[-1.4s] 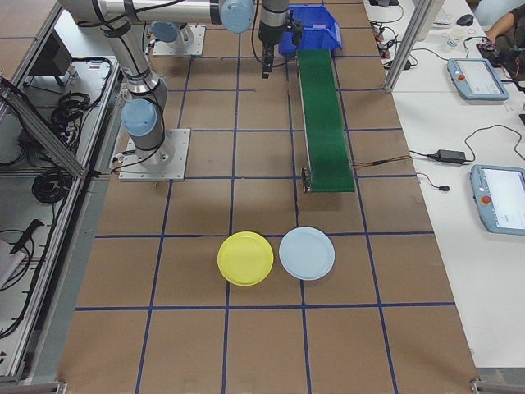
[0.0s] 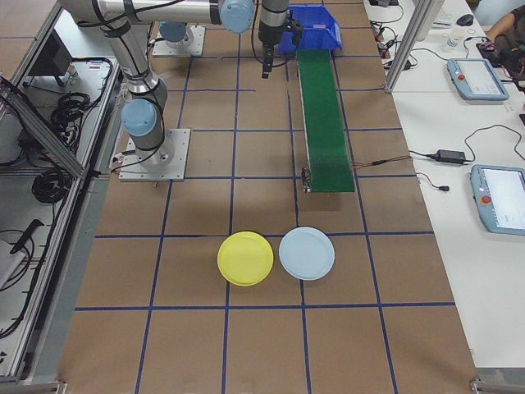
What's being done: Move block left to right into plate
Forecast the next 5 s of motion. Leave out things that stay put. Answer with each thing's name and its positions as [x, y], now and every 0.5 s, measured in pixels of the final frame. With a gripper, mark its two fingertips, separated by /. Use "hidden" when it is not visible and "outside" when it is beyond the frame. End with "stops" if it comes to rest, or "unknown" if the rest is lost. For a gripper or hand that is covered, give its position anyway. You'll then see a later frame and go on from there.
purple block: hidden hidden hidden hidden hidden hidden hidden [320, 22] [319, 32] [318, 42] [317, 49]
robot's left gripper: outside outside/[300, 4] [323, 8]/[307, 13] [329, 19]/[312, 22] [331, 28]/[314, 29] [328, 36]/[313, 35] [326, 34]/[315, 34] [327, 12]/[315, 13] [323, 19]/[311, 20] [325, 44]/[313, 44] [324, 50]/[312, 49]

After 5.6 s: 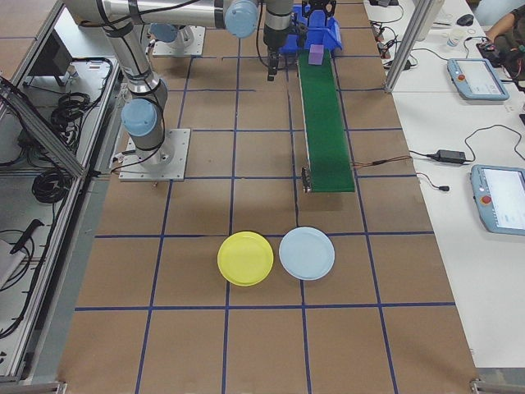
purple block: [316, 55] [317, 60] [317, 63] hidden hidden hidden hidden [321, 90] [321, 95] [322, 100] [323, 105]
robot's left gripper: [326, 28]/[310, 29] [321, 4]/[305, 6] [312, 9]/[296, 10] [306, 18]/[297, 22] [301, 22]/[298, 28] [298, 26]/[299, 33] [299, 26]/[301, 32] [298, 26]/[300, 32] [296, 29]/[298, 35] [293, 34]/[294, 40] [293, 35]/[294, 40]
robot's right gripper: [270, 64]/[270, 81] [286, 72]/[289, 89] [312, 79]/[316, 97] [324, 90]/[328, 107] [327, 94]/[331, 111] [324, 93]/[328, 111] [324, 91]/[327, 110] [324, 90]/[327, 109] [326, 91]/[328, 110] stops

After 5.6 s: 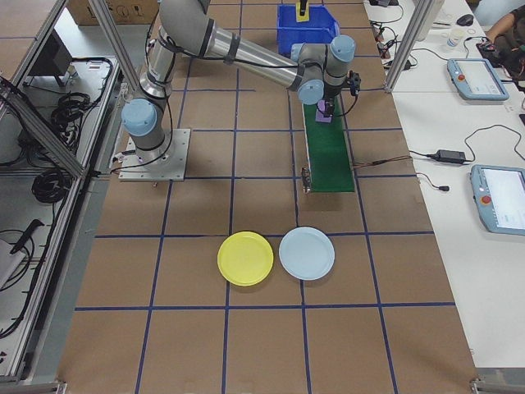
purple block: [324, 112] [329, 116] [321, 143] [303, 186] [300, 212] [299, 234] [297, 248] [295, 252] stops
yellow block: [302, 12] [308, 12] [311, 23] [312, 43] [312, 51] [312, 55] [312, 60] [313, 65] [314, 70] [315, 75] [315, 80]
robot's left gripper: [304, 13]/[304, 20] [310, 7]/[308, 14] [317, 24]/[317, 32] [314, 45]/[315, 53] [312, 50]/[313, 58] [314, 43]/[314, 52] [305, 10]/[305, 20] outside outside outside outside
robot's right gripper: [327, 100]/[327, 118] [330, 111]/[331, 121] [324, 128]/[329, 139] [302, 178]/[309, 191] [290, 218]/[296, 232] [297, 234]/[304, 247] [296, 231]/[308, 253] [299, 221]/[311, 243] [315, 163]/[325, 183] [320, 125]/[326, 144] [321, 110]/[322, 130]

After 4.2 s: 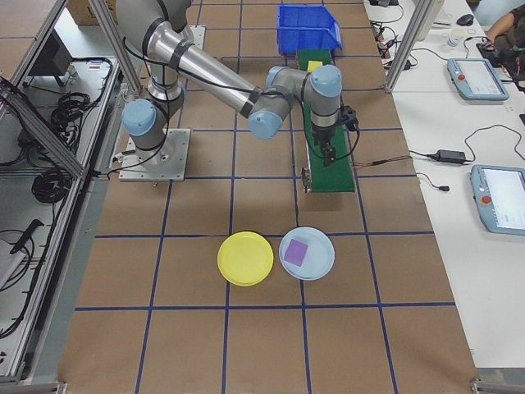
yellow block: [314, 71] [315, 77] [316, 82] [316, 88] [317, 93] [318, 98] [319, 104] [320, 110] [321, 116] [321, 122] [322, 128]
robot's right gripper: [317, 147]/[326, 166] [321, 118]/[325, 138] [320, 107]/[321, 126] [320, 100]/[320, 120] [321, 101]/[319, 120] [323, 101]/[321, 120] [323, 101]/[320, 121] [323, 101]/[321, 121] [322, 102]/[320, 122] [320, 111]/[319, 127] [321, 116]/[323, 126]

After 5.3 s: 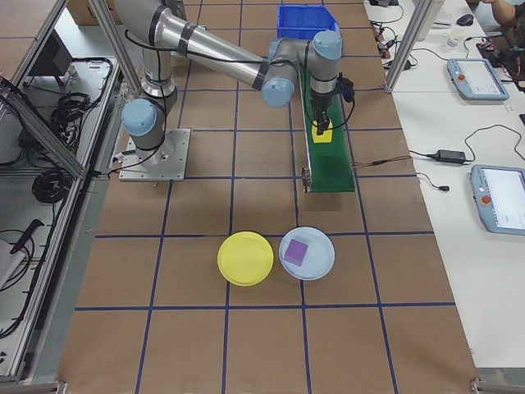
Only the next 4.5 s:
yellow block: [322, 131] [293, 184] [262, 228] [241, 243] [239, 250] [238, 255] stops
robot's right gripper: [316, 125]/[320, 135] [293, 178]/[297, 191] [254, 219]/[256, 235] [231, 234]/[233, 249] [232, 240]/[235, 262] [241, 230]/[244, 256] [272, 175]/[274, 198] [279, 110]/[279, 130] [279, 68]/[278, 86] [275, 54]/[274, 72]

